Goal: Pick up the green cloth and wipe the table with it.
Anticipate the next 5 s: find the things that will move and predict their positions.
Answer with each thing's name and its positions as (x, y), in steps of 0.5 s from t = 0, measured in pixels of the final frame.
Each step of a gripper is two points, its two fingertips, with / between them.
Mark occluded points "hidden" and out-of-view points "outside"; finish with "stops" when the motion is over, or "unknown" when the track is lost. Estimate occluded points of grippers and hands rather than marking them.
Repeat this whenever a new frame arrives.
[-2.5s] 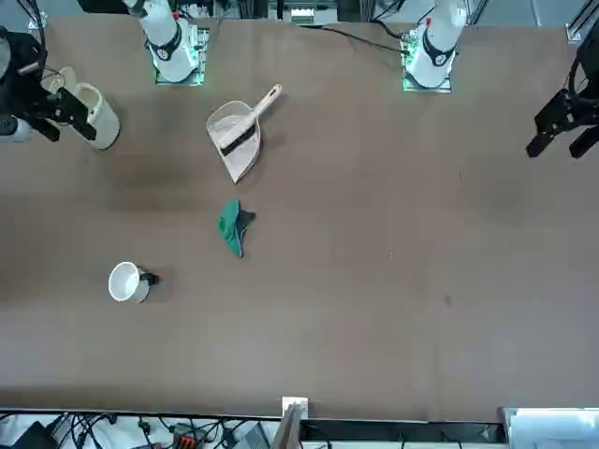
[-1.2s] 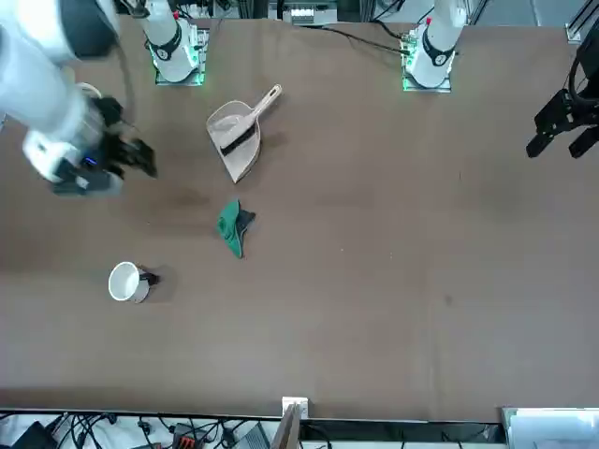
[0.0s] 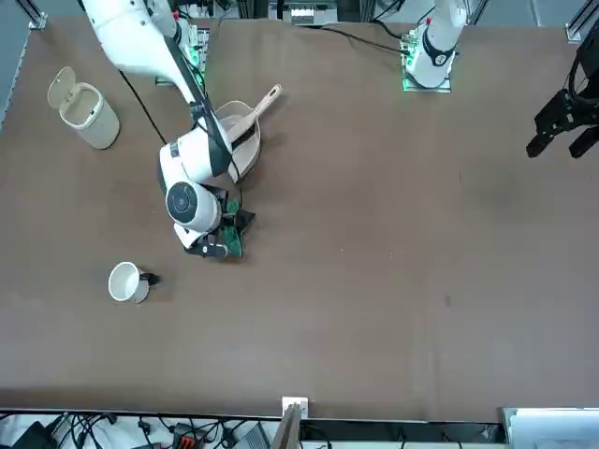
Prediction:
green cloth: (234, 225) (234, 225) (224, 219) (188, 208) (160, 204) (132, 201) (179, 210) (192, 212) (189, 212) (175, 209) (161, 207)
left gripper: (238, 210)/(231, 231) (238, 215)/(234, 227) (225, 214)/(223, 219) (189, 207)/(186, 211) (165, 203)/(162, 208) (140, 199)/(139, 204) (189, 213)/(187, 217) (198, 212)/(197, 217) (192, 208)/(190, 213) (179, 205)/(177, 210) (166, 202)/(164, 207)

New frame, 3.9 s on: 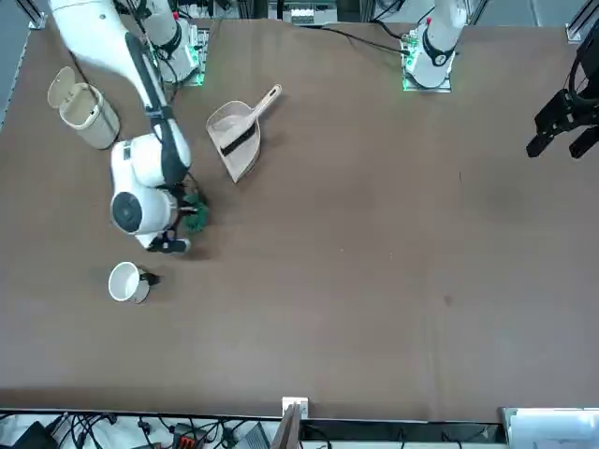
green cloth: (193, 212) (179, 210) (165, 207) (151, 205) (188, 212) (215, 217) (231, 219) (247, 221) stops
left gripper: (196, 209)/(194, 213) (183, 206)/(181, 210) (169, 203)/(168, 208) (156, 200)/(154, 205) (197, 206)/(196, 211) (226, 209)/(224, 213) (243, 207)/(240, 212) (259, 205)/(256, 210) (236, 207)/(233, 215) (212, 210)/(209, 219) (184, 207)/(178, 217)

